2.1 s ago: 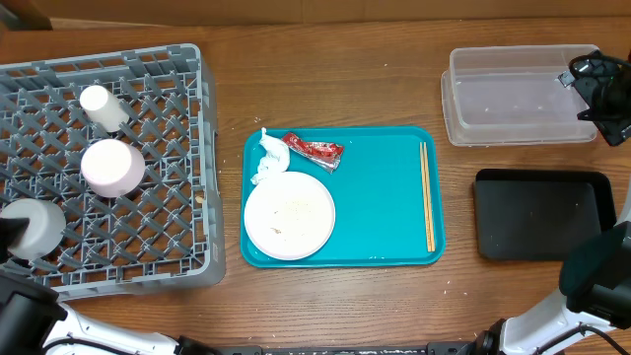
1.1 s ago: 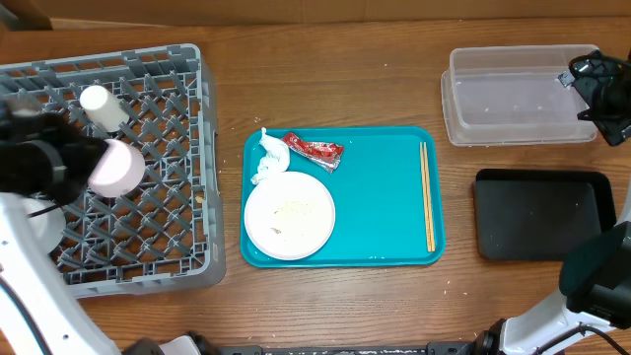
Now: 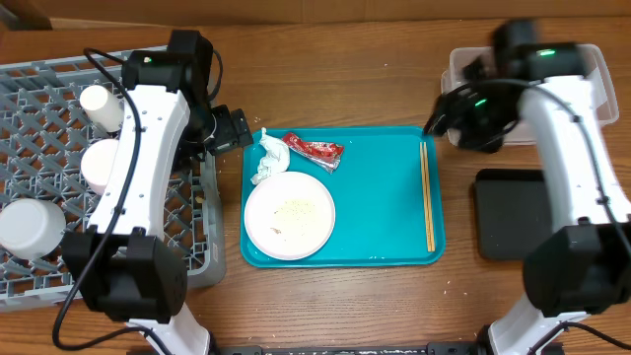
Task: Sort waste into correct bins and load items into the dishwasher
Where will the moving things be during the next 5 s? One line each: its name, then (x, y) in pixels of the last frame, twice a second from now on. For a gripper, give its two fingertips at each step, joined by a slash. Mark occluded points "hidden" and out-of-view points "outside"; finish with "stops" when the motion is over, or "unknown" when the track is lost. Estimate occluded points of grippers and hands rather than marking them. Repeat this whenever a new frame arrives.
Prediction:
wooden chopstick: (425, 197) (425, 197) (425, 197) (425, 197) (422, 197) (420, 197) (367, 181) (290, 156) (220, 150) (184, 184) hidden
robot's left gripper: (194, 166)/(242, 147) (201, 160)/(247, 138) (115, 116)/(163, 82) stops
robot's right gripper: (425, 136)/(457, 146) (415, 195)/(437, 198) (412, 196)/(431, 198) (411, 193)/(429, 195) (411, 191)/(427, 193) (412, 199)/(425, 201) (417, 195)/(417, 195) (353, 131)/(353, 131) (200, 162)/(200, 162) (179, 183)/(197, 184) (219, 171)/(245, 175)

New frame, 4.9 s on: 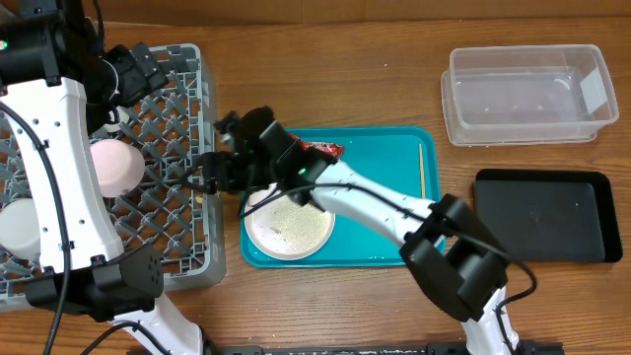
wooden chopstick: (424, 198) (424, 198) (424, 198) (413, 190) (395, 176) (348, 165) (210, 176) (181, 207) hidden hidden hidden
robot's right gripper: (185, 181)/(209, 182) (375, 141)/(398, 146) (419, 173)/(433, 174) (416, 183)/(429, 184) (420, 190)/(420, 190) (352, 134)/(352, 134) (191, 179)/(191, 179) (179, 191)/(186, 190) (193, 161)/(210, 163) (334, 91)/(378, 102) (319, 143)/(355, 132)

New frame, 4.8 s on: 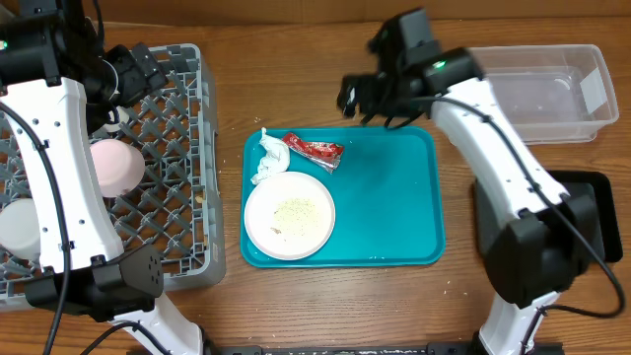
red foil wrapper: (314, 151) (314, 148) (314, 143) hidden (506, 104) (507, 103) (509, 102) (509, 102) (509, 102) (513, 102) (517, 102)
crumpled white napkin: (272, 158) (272, 158) (272, 158) (272, 158) (272, 158) (272, 158) (272, 158) (272, 156) (394, 63) (457, 71) (488, 101)
robot's right gripper: (335, 112)/(378, 109) (306, 158)/(337, 143) (321, 161)/(333, 155) (368, 119)/(368, 119) (481, 59)/(514, 92) (354, 79)/(392, 92) (253, 142)/(295, 136) (284, 163)/(289, 163) (395, 71)/(395, 71) (481, 64)/(520, 96) (359, 120)/(404, 127)

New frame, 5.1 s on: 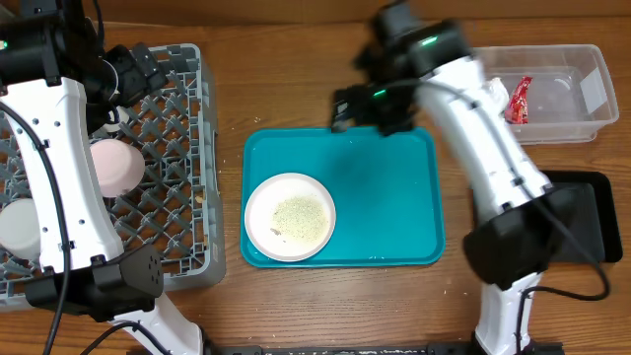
pale pink plate: (290, 217) (290, 217) (294, 216) (333, 204) (381, 191) (389, 188) (389, 188) (393, 190) (408, 185) (453, 165) (524, 164)
white rice: (297, 218) (297, 218) (301, 217) (340, 207) (387, 196) (395, 194) hidden hidden hidden (456, 173) (526, 180)
robot's right gripper: (330, 132)/(374, 130) (318, 194)/(346, 186) (329, 207)/(346, 204) (376, 196)/(391, 195) (433, 182)/(451, 183) (344, 185)/(363, 181) (342, 194)/(357, 191) (346, 199)/(351, 198) (363, 190)/(363, 190) (405, 158)/(405, 158) (492, 135)/(492, 135)

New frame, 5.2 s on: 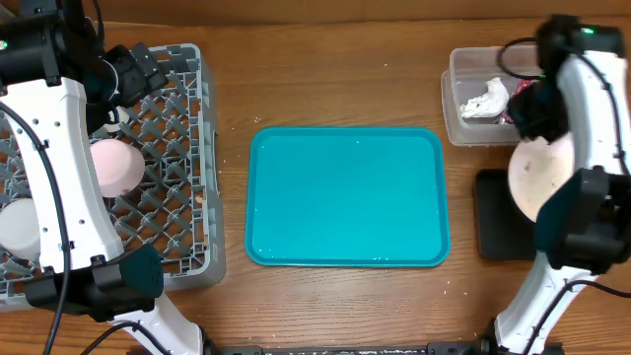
pale pink plate: (550, 176) (550, 181) (562, 188) (576, 182) (573, 174) (572, 174) (561, 167) (551, 160) (525, 157) (441, 170) (356, 183)
white rice: (554, 195) (547, 206) (554, 221) (562, 228) (562, 224) stops
robot's right gripper: (523, 141)/(523, 141) (540, 137)/(540, 137) (570, 143)/(570, 143) (596, 137)/(596, 137) (596, 130)/(596, 130) (597, 131)/(596, 132) (597, 137)/(597, 137) (594, 125)/(594, 125) (539, 112)/(539, 112) (393, 106)/(393, 106) (261, 173)/(286, 174)

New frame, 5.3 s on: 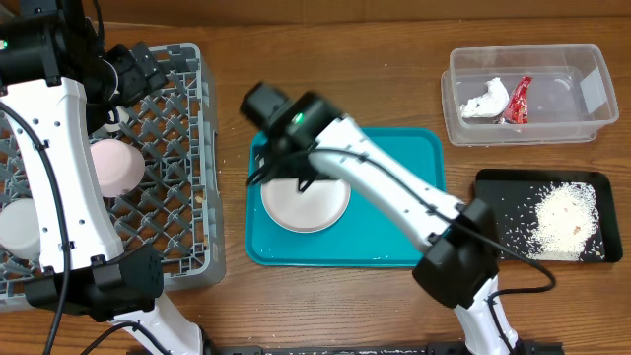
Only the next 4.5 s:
pale pink plate: (306, 190) (306, 190) (306, 190) (306, 190) (306, 190) (262, 146) (207, 90) (178, 63) (186, 78) (192, 96)
robot's left gripper: (112, 117)/(160, 83) (110, 109)/(158, 75) (173, 108)/(214, 73) (311, 148)/(334, 146) (339, 197)/(354, 199) (339, 196)/(339, 197) (239, 69)/(239, 69) (194, 50)/(194, 50) (193, 64)/(193, 64) (175, 80)/(188, 56)
robot's right gripper: (274, 175)/(324, 172) (450, 70)/(503, 88) (549, 68)/(598, 100) (558, 69)/(607, 103) stops

